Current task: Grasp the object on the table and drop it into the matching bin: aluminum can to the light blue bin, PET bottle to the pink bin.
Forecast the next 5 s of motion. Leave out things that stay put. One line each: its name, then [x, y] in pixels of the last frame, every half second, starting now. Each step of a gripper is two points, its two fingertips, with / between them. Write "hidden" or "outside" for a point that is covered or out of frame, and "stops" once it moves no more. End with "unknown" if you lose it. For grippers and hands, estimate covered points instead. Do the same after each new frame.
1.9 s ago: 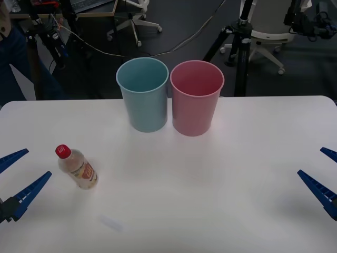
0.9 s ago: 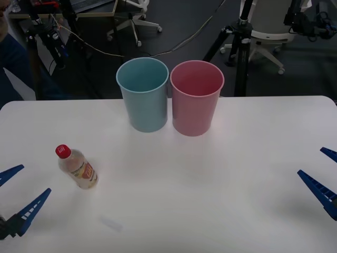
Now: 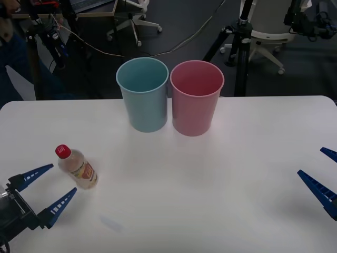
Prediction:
PET bottle with red cap: [77, 168] [77, 168] [77, 168] [77, 167] [81, 161] [78, 166] [76, 170] [74, 173] [71, 166] [81, 153] [112, 124]
robot's left gripper: [74, 189]/[52, 167] [81, 180]/[60, 160] [94, 167]/[73, 149] [97, 160]/[84, 149] [90, 156]/[85, 152] [90, 157]/[85, 153] [86, 164]/[82, 160] [85, 168]/[81, 163] [83, 162]/[79, 157] [93, 151]/[89, 144] [123, 127]/[118, 120]

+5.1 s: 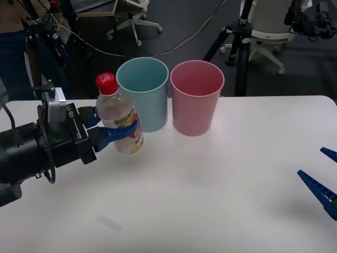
PET bottle with red cap: [120, 115] [147, 84] [163, 49] [179, 31] [194, 35] [200, 49] [201, 67] [194, 90] [191, 97] stops
robot's left gripper: [133, 118]/[129, 110] [162, 87]/[158, 79] [177, 50]/[171, 44] [192, 31]/[186, 27] [208, 32]/[202, 28] [217, 37]/[210, 33] [220, 36]/[205, 28] [228, 40]/[199, 25] [228, 39]/[199, 24] [216, 46]/[191, 27] [195, 63]/[175, 40]

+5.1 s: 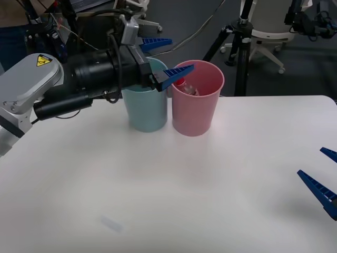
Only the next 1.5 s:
robot's left gripper: [192, 66]/[173, 42] [160, 81]/[144, 54] [111, 102]/[93, 74] [77, 122]/[58, 96]

